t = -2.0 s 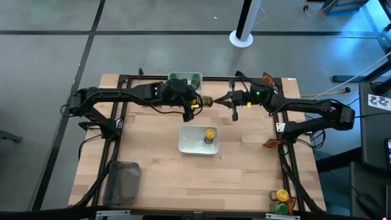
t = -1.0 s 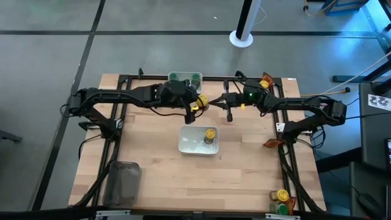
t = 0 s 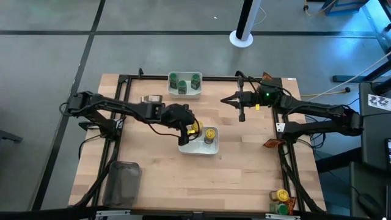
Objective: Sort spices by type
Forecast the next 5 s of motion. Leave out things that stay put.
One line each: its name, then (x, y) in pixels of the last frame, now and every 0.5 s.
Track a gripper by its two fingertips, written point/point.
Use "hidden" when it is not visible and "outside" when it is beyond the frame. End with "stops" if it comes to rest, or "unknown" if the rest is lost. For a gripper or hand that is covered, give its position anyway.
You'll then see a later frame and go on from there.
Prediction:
robot's left gripper: (198, 124)/(198, 133) (200, 127)/(200, 135) (201, 129)/(202, 137) (200, 130)/(201, 137) (199, 127)/(199, 137) (197, 116)/(197, 128) (193, 107)/(195, 118) (187, 94)/(190, 105) (190, 81)/(193, 92) stops
robot's right gripper: (220, 101)/(220, 101) (220, 101)/(220, 100) (220, 101)/(220, 100) (220, 101)/(220, 100) (220, 101)/(220, 101) (220, 101)/(220, 101) (220, 100)/(220, 100) (228, 83)/(230, 80) (247, 66)/(259, 58) (256, 72)/(266, 65) (255, 80)/(264, 73)

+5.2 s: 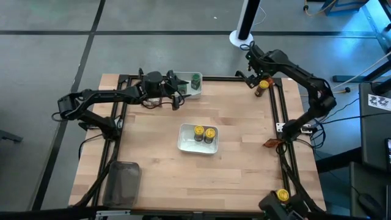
yellow-lidded spice jar: (261, 89) (261, 89) (260, 89) (257, 92) hidden hidden hidden hidden (229, 93) (211, 104) (207, 107)
robot's left gripper: (189, 84)/(191, 95) (189, 84)/(191, 95) (189, 84)/(191, 95) (189, 84)/(190, 96) (188, 85)/(190, 96) (188, 85)/(190, 96) (188, 85)/(190, 96) (188, 85)/(190, 96) (188, 85)/(190, 96) (193, 95)/(193, 106) (194, 102)/(195, 112)
robot's right gripper: (256, 82)/(265, 76) (257, 87)/(268, 80) (258, 90)/(268, 83) (251, 95)/(261, 89) (248, 101)/(257, 94) (247, 101)/(255, 93) (249, 100)/(254, 96) (247, 100)/(252, 95) (229, 98)/(232, 91) (212, 108)/(214, 100) (202, 116)/(203, 108)

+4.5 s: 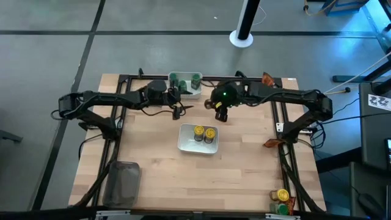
yellow-lidded spice jar: (211, 104) (207, 107) (202, 111) (199, 113) (197, 113) (195, 113) (191, 116) (186, 121) (186, 129) stops
robot's left gripper: (193, 95)/(193, 106) (194, 102)/(195, 112) (195, 112)/(195, 113) (195, 113)/(195, 113) (194, 113)/(194, 114) (175, 113)/(175, 113) (168, 104)/(168, 105) stops
robot's right gripper: (212, 108)/(214, 100) (202, 116)/(203, 108) (201, 118)/(202, 110) (200, 118)/(200, 110) (199, 118)/(199, 110) (195, 118)/(195, 110) (189, 119)/(189, 110) (187, 126)/(187, 118) (189, 134)/(188, 127) stops

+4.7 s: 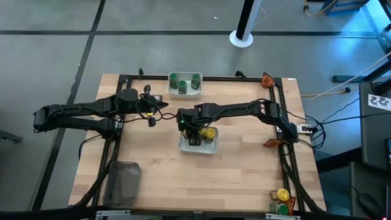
robot's left gripper: (168, 104)/(168, 105) (168, 104)/(168, 105) (168, 104)/(168, 105) (168, 104)/(168, 105) (168, 104)/(168, 105) (169, 101)/(170, 101) (171, 99)/(171, 99) (175, 101)/(175, 102) stops
robot's right gripper: (189, 137)/(189, 130) (188, 137)/(188, 129) (188, 138)/(187, 126) (200, 132)/(200, 119) (222, 129)/(222, 116) (239, 137)/(242, 125) (253, 155)/(260, 143) (267, 175)/(277, 166) (273, 189)/(287, 182) (275, 196)/(287, 189) (277, 199)/(290, 193)

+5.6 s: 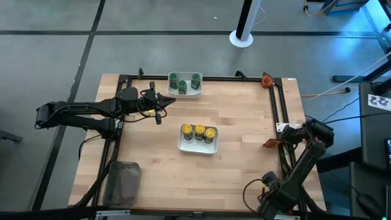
yellow-lidded spice jar: hidden hidden hidden hidden hidden hidden (246, 189) hidden hidden (233, 186) (216, 168)
robot's left gripper: (176, 100)/(176, 100) (176, 100)/(176, 100) (176, 100)/(176, 100) (176, 100)/(176, 100) (176, 100)/(176, 101) (182, 105)/(182, 106) (182, 105)/(182, 106) (182, 106)/(182, 106) (182, 106)/(182, 106) (182, 105)/(182, 106) (182, 109)/(182, 109)
robot's right gripper: (276, 198)/(289, 192) (272, 198)/(284, 192) (272, 198)/(282, 193) (267, 195)/(276, 189) (250, 182)/(257, 175) (239, 175)/(245, 168) (239, 173)/(243, 168) (243, 183)/(255, 177) (240, 184)/(254, 178) (239, 182)/(246, 178) (216, 158)/(221, 152)

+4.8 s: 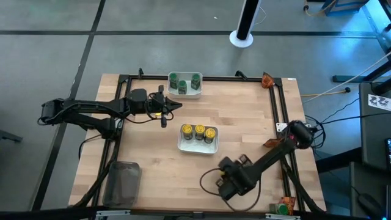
yellow-lidded spice jar: (224, 182) (204, 148) (206, 144) (206, 142) (199, 142) (193, 139) (192, 137) (192, 138) (191, 140) stops
robot's left gripper: (182, 105)/(182, 106) (183, 117)/(183, 118) (185, 132)/(184, 134) (194, 130)/(191, 141) (199, 134)/(196, 146) (200, 132)/(197, 144) (199, 134)/(197, 142) (198, 135)/(196, 143) (196, 136)/(195, 144) (195, 138)/(194, 145) (196, 139)/(195, 147)
robot's right gripper: (225, 171)/(230, 166) (205, 151)/(208, 144) (205, 145)/(209, 139) (210, 140)/(214, 134) (197, 145)/(199, 138) (190, 142)/(191, 134) (190, 143)/(191, 135) (192, 145)/(195, 130) (203, 152)/(204, 136) stops

